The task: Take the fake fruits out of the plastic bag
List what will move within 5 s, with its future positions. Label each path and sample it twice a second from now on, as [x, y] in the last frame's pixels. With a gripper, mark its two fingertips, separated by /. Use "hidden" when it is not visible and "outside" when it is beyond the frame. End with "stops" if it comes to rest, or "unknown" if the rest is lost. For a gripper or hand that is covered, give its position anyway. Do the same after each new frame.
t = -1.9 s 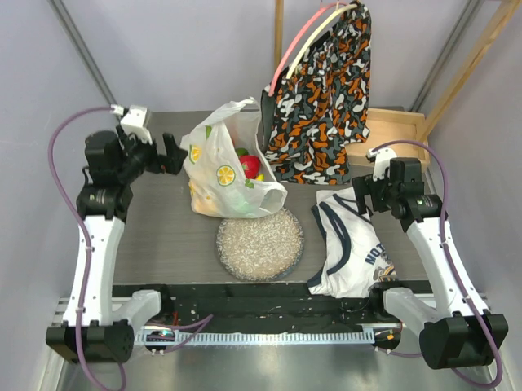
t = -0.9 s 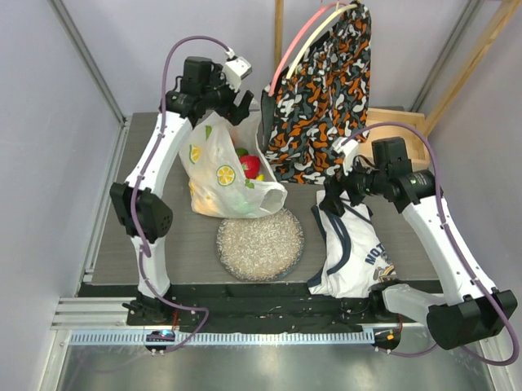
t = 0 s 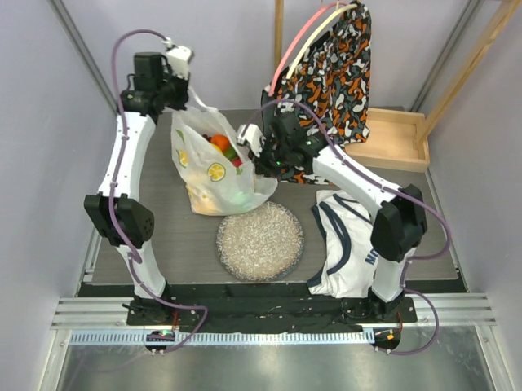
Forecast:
white lemon-print plastic bag: [219, 163] [186, 151] [194, 177] [198, 195] [196, 194] [196, 194] [191, 193] [182, 172] [186, 162] [196, 171] [206, 187]
yellow banana bunch: hidden hidden [181, 179] hidden hidden hidden hidden hidden hidden [187, 169] [196, 176]
red dragon fruit: [234, 161] hidden [210, 178] [207, 178] [204, 180] [204, 180] hidden hidden hidden [207, 168] [218, 180]
orange fruit: [219, 143] hidden hidden [167, 175] hidden [169, 176] [166, 176] hidden hidden hidden hidden
green-orange mango: [230, 153] hidden [193, 173] [187, 173] [182, 174] [182, 174] [182, 173] hidden hidden hidden hidden
camouflage shorts on hanger: [320, 106] [320, 106] [323, 103] [324, 103] [323, 104] [323, 104] [319, 105] [310, 105] [316, 103] [332, 103] [330, 104]
robot's left gripper: [187, 96]/[187, 96] [131, 58]/[131, 58] [152, 172]/[152, 172] [158, 155]/[158, 155] [159, 138]/[160, 138] [160, 142]/[161, 142] [160, 147]/[161, 147] [148, 108]/[148, 108] [130, 91]/[130, 91] [159, 187]/[160, 187] [160, 171]/[161, 171]
robot's right gripper: [258, 171]/[258, 171] [220, 85]/[220, 84] [259, 179]/[262, 162] [235, 155]/[244, 128] [239, 156]/[259, 142] [257, 178]/[278, 169] [260, 190]/[261, 190] [220, 133]/[220, 133] [235, 130]/[235, 129] [244, 194]/[254, 177] [221, 175]/[233, 152]

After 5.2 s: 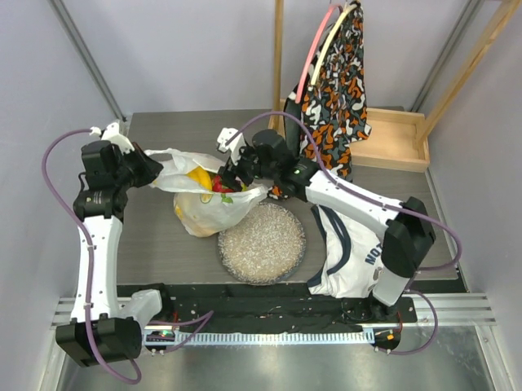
white lemon-print plastic bag: [209, 192] [194, 199] [193, 199] [194, 198] [194, 197] [196, 198] [197, 200] [201, 198] [200, 195] [199, 192] [199, 189]
yellow banana bunch: [199, 178] [188, 186] [186, 194] [187, 193] [187, 194] [186, 196] [185, 199] [180, 192] [189, 173] [222, 180] [272, 231]
small green toy watermelon: hidden hidden hidden hidden hidden hidden [214, 212] hidden [231, 194] stops
red dragon fruit: [221, 184] hidden hidden hidden [210, 200] hidden hidden [219, 185] [218, 188] [214, 188] [214, 182]
dark purple grapes: hidden [177, 188] [175, 191] [175, 191] [175, 191] hidden hidden hidden [170, 184] [165, 179] hidden
robot's left gripper: [160, 165]/[160, 165] [150, 154]/[151, 154] [147, 171]/[148, 171] [152, 173]/[153, 172] [153, 173]/[154, 172] [154, 171]/[155, 171] [153, 171]/[154, 171] [153, 171]/[154, 171] [150, 168]/[151, 168] [148, 162]/[149, 162] [148, 160]/[148, 160]
robot's right gripper: [220, 181]/[230, 160] [193, 249]/[193, 229] [202, 230]/[208, 209] [185, 198]/[197, 182] [224, 222]/[229, 195] [183, 197]/[193, 180] [182, 193]/[196, 182] [186, 188]/[188, 187] [191, 162]/[194, 158] [227, 176]/[228, 171] [277, 226]/[277, 221]

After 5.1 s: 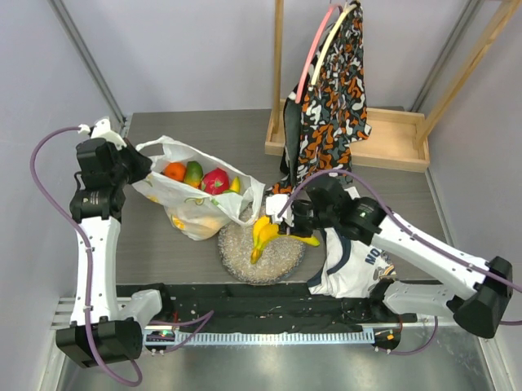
white lemon-print plastic bag: [199, 189] [199, 189] [201, 194] [204, 202] [203, 211] [204, 210] [204, 207] stops
yellow banana bunch: [277, 237] [268, 228] [272, 224] stops
small green toy watermelon: [229, 196] [229, 197] [229, 198] hidden hidden [232, 214] [235, 215] [233, 214] [236, 214] [238, 215] [236, 210]
red dragon fruit: [214, 182] [214, 184] [213, 186] [209, 192] [209, 200] hidden [209, 195] stops
single yellow banana: [234, 187] [234, 187] [234, 187] hidden hidden [219, 213] stops
green-orange mango: [193, 175] [193, 177] [193, 180] [191, 187] stops
dark purple grapes: hidden hidden [174, 191] [179, 196] [179, 201] [179, 201] [179, 199] stops
robot's left gripper: [148, 160]/[148, 159] [152, 165]/[153, 165] [159, 182]/[160, 182] [161, 202]/[162, 202] [157, 205]/[158, 205] [156, 204]/[162, 204] [156, 199]/[161, 199] [157, 191]/[162, 191] [157, 186]/[163, 186] stops
robot's right gripper: [279, 229]/[279, 223] [267, 216]/[267, 212] [253, 198]/[261, 174] [203, 208]/[206, 194] [218, 239]/[220, 226] [202, 205]/[211, 188] [223, 218]/[234, 199] [218, 196]/[220, 192] [216, 201]/[220, 189] [225, 218]/[234, 199] [227, 214]/[232, 199]

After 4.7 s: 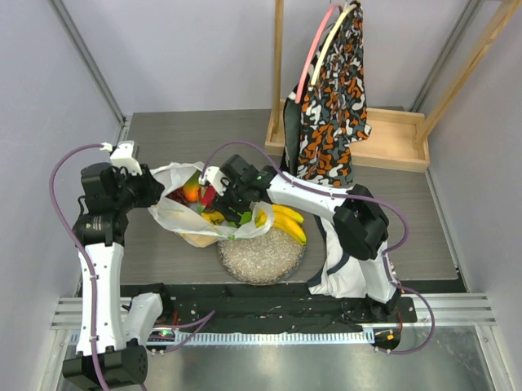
small green toy watermelon: [239, 216] [233, 205] [270, 223] [285, 245] [275, 238] [269, 239] [263, 242] [258, 244] stops
red dragon fruit: [211, 195] [211, 195] [212, 194] [213, 193] [213, 194] [212, 194] [212, 193] [212, 192] [212, 189] [212, 187] [208, 183]
robot's left gripper: [157, 186]/[162, 185] [157, 184]/[162, 184] [158, 181]/[164, 180] [156, 177]/[162, 177] [156, 182]/[162, 181] [161, 187]/[166, 187] [164, 191]/[169, 191] [165, 191]/[171, 191] [166, 190]/[172, 190] [168, 190]/[173, 190] [163, 179]/[163, 179]
robot's right gripper: [229, 219]/[236, 202] [221, 205]/[226, 189] [274, 214]/[275, 191] [281, 251]/[277, 233] [266, 211]/[267, 178] [212, 204]/[214, 184] [217, 207]/[206, 182] [234, 219]/[223, 207] [226, 214]/[223, 209] [224, 202]/[223, 201] [206, 211]/[206, 201]

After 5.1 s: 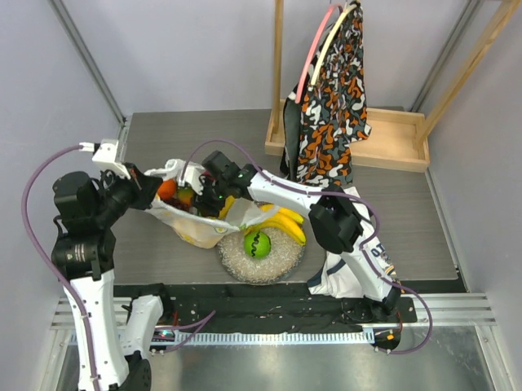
white lemon-print plastic bag: [204, 205] [186, 208] [186, 210] [187, 208] [189, 205] [189, 204] [189, 204] [191, 208] [189, 212] [189, 213] [193, 216]
yellow bell pepper: hidden hidden hidden [194, 184] [236, 191] [273, 233] [280, 256] stops
red dragon fruit: [207, 181] [198, 188] [198, 188] [198, 193] [199, 191] [200, 189] [200, 189] [200, 190] [204, 192] hidden [198, 200]
single yellow banana: [226, 206] hidden hidden [219, 200] [219, 196] [219, 195] [219, 195] [220, 196] hidden [211, 218] [213, 214]
green-orange mango: [185, 196] [177, 195] [175, 195] [176, 192] [176, 189] [176, 189] [176, 189] [177, 191] [175, 200] stops
dark purple grapes: [175, 204] hidden hidden hidden hidden hidden hidden hidden [165, 208] [165, 210] [167, 213]
robot's left gripper: [160, 177]/[161, 177] [165, 186]/[166, 186] [166, 189]/[167, 189] [155, 185]/[156, 185] [156, 179]/[156, 179] [159, 179]/[160, 179] [159, 181]/[160, 181] [161, 199]/[161, 199] [156, 200]/[156, 200] [153, 205]/[154, 205] [162, 208]/[163, 208]
robot's right gripper: [203, 215]/[206, 201] [201, 234]/[205, 214] [207, 248]/[210, 231] [201, 208]/[205, 185] [223, 192]/[228, 163] [288, 255]/[284, 229] [291, 261]/[283, 233] [242, 191]/[247, 157] [197, 245]/[196, 233] [195, 227]/[197, 214] [190, 204]/[209, 188]

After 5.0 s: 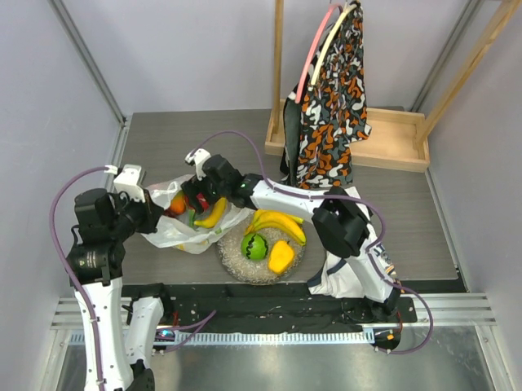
white lemon-print plastic bag: [193, 216] [193, 217] [189, 217] [184, 217] [179, 218] [176, 218] [176, 219] [177, 219] [174, 217] stops
red dragon fruit: [198, 200] [197, 200] [195, 198] [193, 196] [183, 197] [178, 198] stops
single yellow banana: [213, 214] [213, 213] [213, 207] [214, 199] [203, 193] [195, 190] [199, 195] [202, 201] [186, 193] [180, 187] [185, 189]
green-orange mango: [177, 203] [177, 205] [176, 206] [174, 206] [169, 211] hidden hidden hidden hidden hidden hidden
robot's left gripper: [162, 208]/[162, 208] [167, 213]/[167, 213] [164, 198]/[165, 198] [166, 201]/[166, 201] [169, 203]/[169, 203] [167, 197]/[168, 197] [159, 213]/[159, 213] [164, 215]/[167, 216] [167, 215]/[170, 215] [164, 214]/[165, 215] [154, 219]/[155, 219]
robot's right gripper: [190, 204]/[208, 187] [185, 196]/[207, 185] [182, 204]/[201, 194] [186, 190]/[208, 185] [184, 186]/[187, 185] [194, 175]/[195, 175] [202, 225]/[206, 220] [180, 200]/[197, 185] [170, 212]/[186, 199] [182, 196]/[182, 196] [186, 199]/[186, 198]

